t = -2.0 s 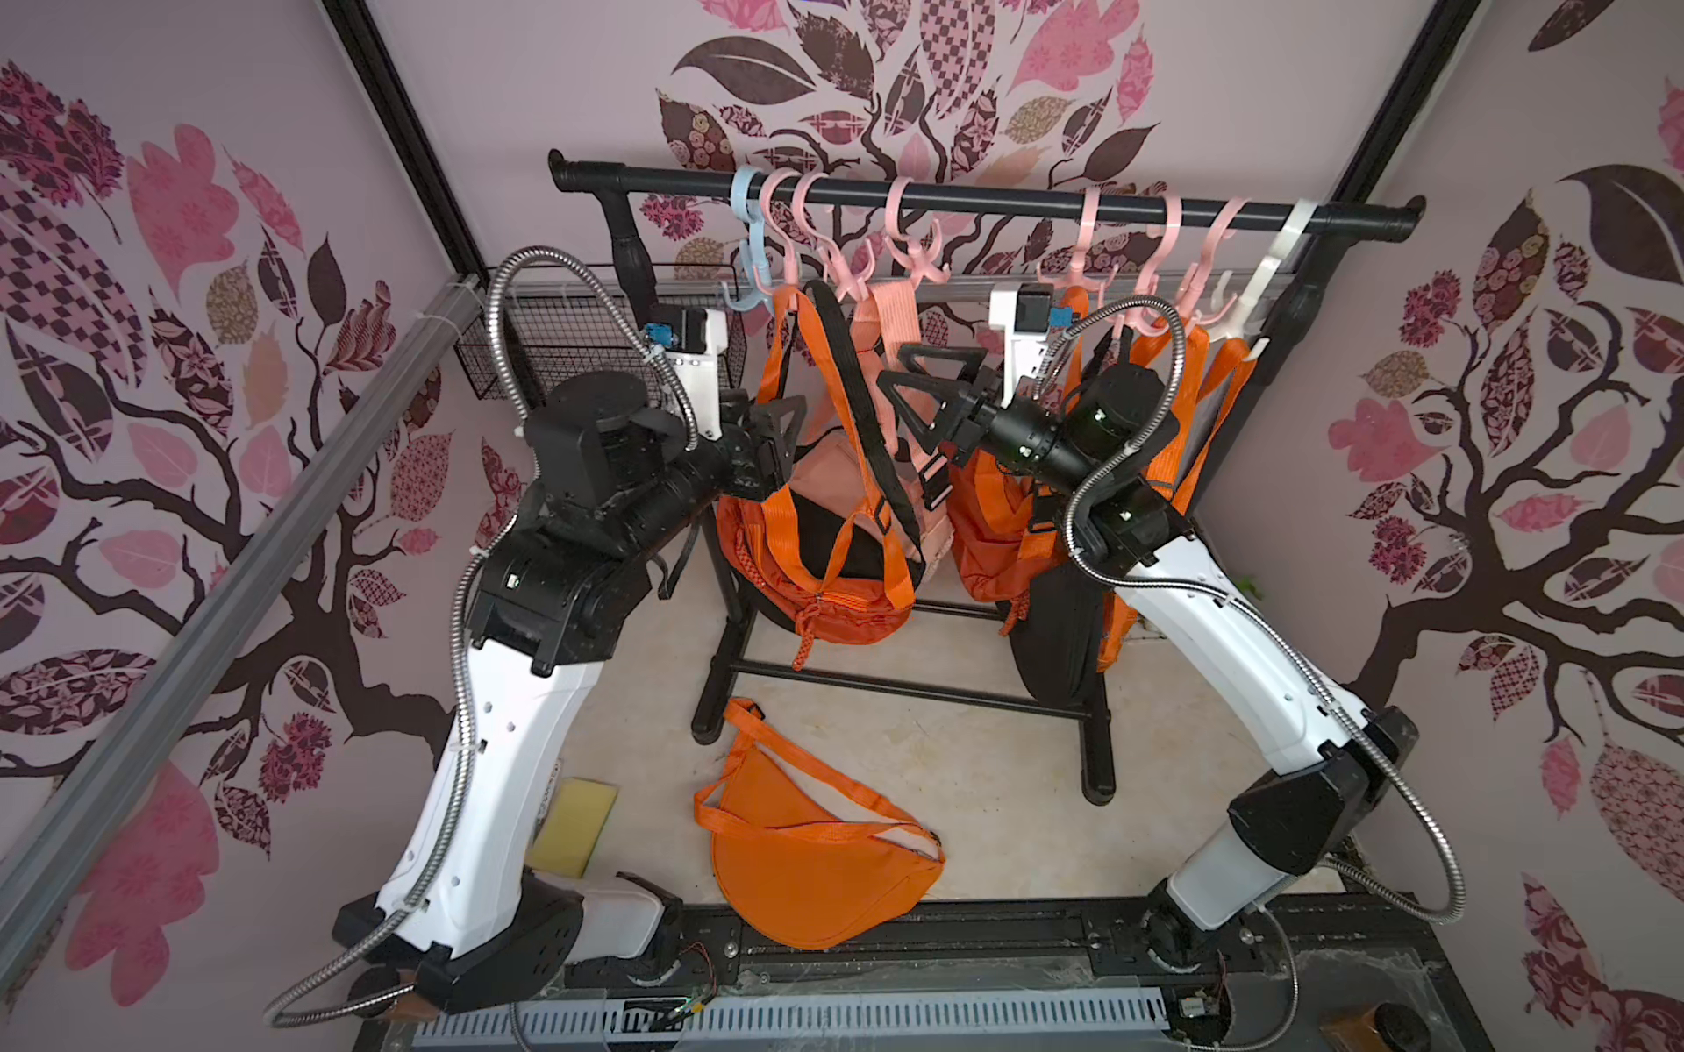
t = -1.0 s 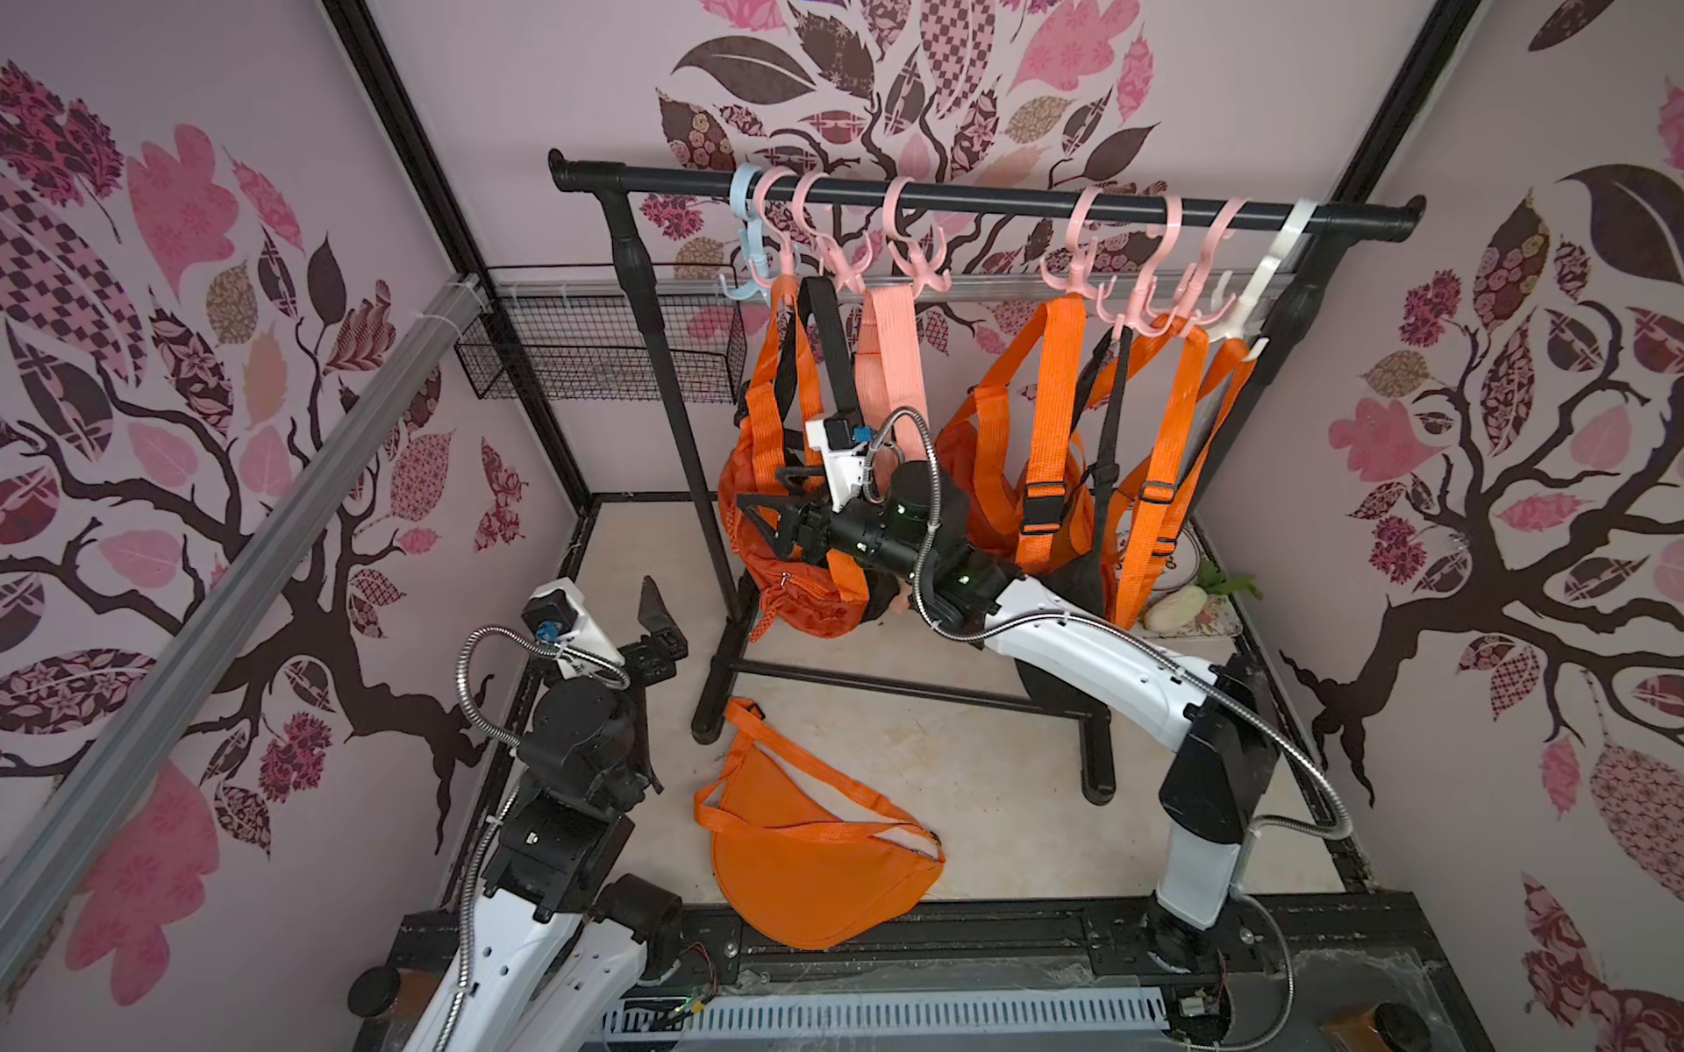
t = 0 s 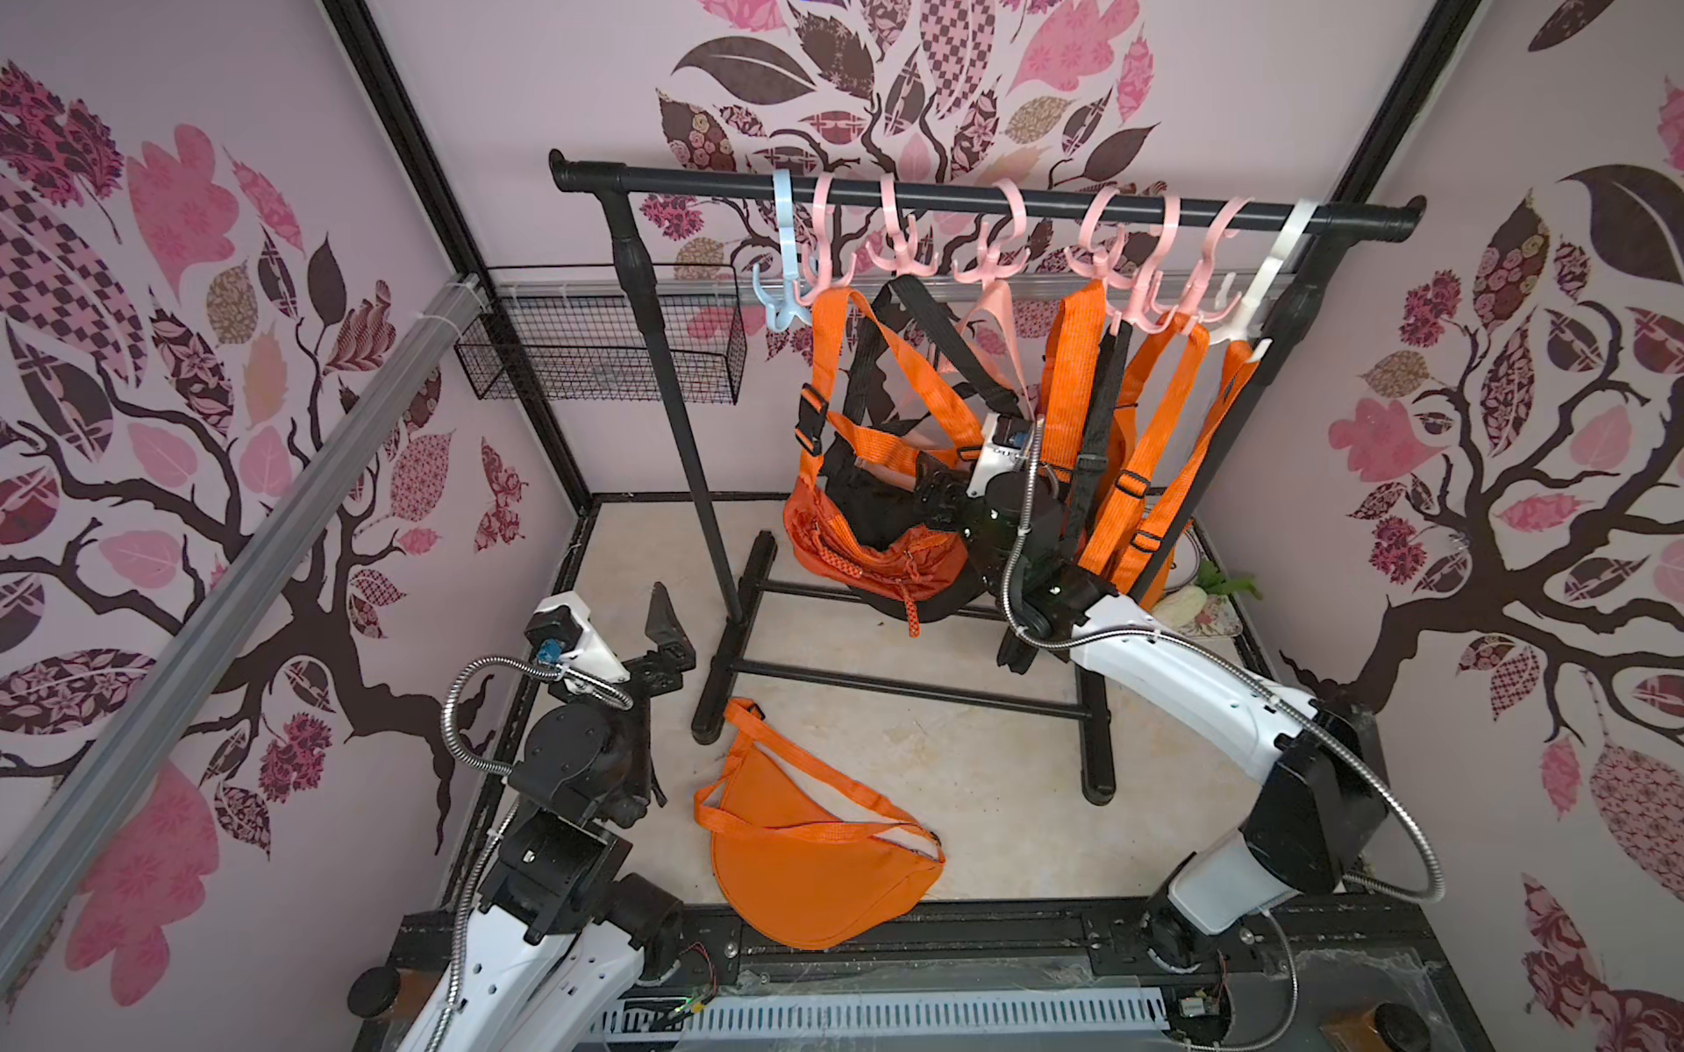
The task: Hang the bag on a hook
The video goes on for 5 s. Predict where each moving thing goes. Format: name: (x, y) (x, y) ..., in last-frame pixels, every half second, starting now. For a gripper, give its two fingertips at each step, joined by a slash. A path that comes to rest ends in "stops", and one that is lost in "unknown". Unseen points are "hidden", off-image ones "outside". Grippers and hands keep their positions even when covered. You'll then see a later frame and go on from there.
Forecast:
orange crescent sling bag: (813, 842) (813, 842) (813, 842) (813, 842) (812, 843) (811, 844) (809, 828) (834, 802) (827, 791) (813, 778) (797, 742)
rust orange waist bag: (876, 494) (872, 518) (852, 508) (824, 481) (828, 494) (832, 508) (829, 486) (831, 500) stops
black waist bag: (897, 447) (911, 502) (904, 509) (887, 492) stops
robot's left gripper: (584, 604)/(658, 584) (600, 601)/(676, 584) (587, 626)/(667, 610) (587, 651)/(665, 635) (587, 650)/(665, 634) (587, 650)/(665, 634) (662, 644)/(733, 662) (726, 672)/(779, 721) (688, 682)/(745, 742) (744, 717)/(775, 764) (738, 650)/(738, 650)
robot's right gripper: (920, 451)/(970, 457) (908, 480)/(969, 472) (862, 607)/(908, 552) (862, 850)/(890, 791) (785, 859)/(810, 797) (786, 829)/(787, 828) (791, 731)/(791, 730) (803, 669)/(803, 668) (809, 663)/(809, 663) (797, 645)/(797, 645) (785, 614)/(785, 613)

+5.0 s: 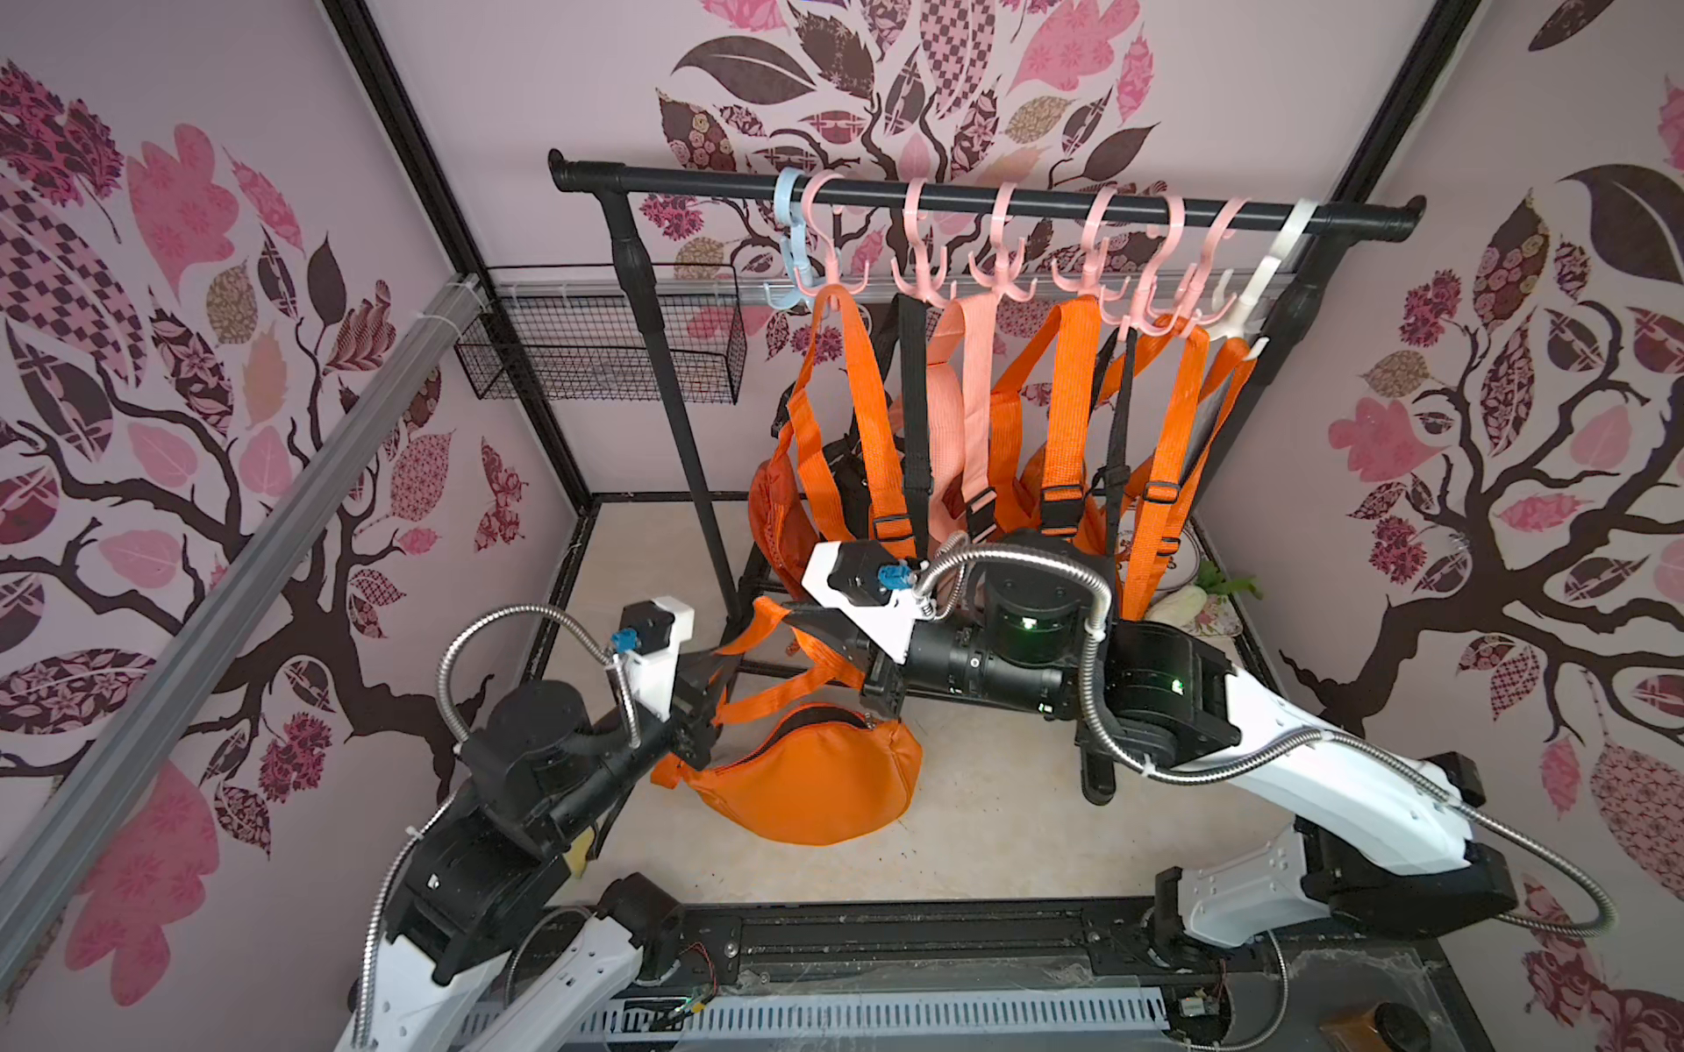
orange crescent sling bag: (797, 742) (762, 593) (774, 502) (784, 484) (789, 484) (781, 492) (792, 512) (793, 522) (783, 518) stops
rust orange waist bag: (829, 500) (831, 493) (834, 489) (834, 489) (832, 468) (829, 462) (839, 462) (836, 469) stops
robot's left gripper: (738, 650)/(738, 650) (682, 385)/(682, 386) (711, 294)/(712, 294) (726, 242)/(726, 242) (760, 266)/(760, 266) (766, 309)/(788, 308) (738, 299)/(817, 306) (721, 441)/(794, 446) (637, 595)/(716, 588) (623, 644)/(692, 629) (630, 639)/(692, 626)
robot's right gripper: (785, 614)/(785, 613) (750, 452)/(750, 452) (799, 352)/(799, 352) (798, 299)/(798, 299) (797, 299)/(797, 299) (785, 366)/(789, 363) (789, 355)/(825, 324) (828, 374)/(879, 320) (986, 554)/(1054, 497) (1110, 623)/(1185, 639) (1093, 631)/(1160, 644)

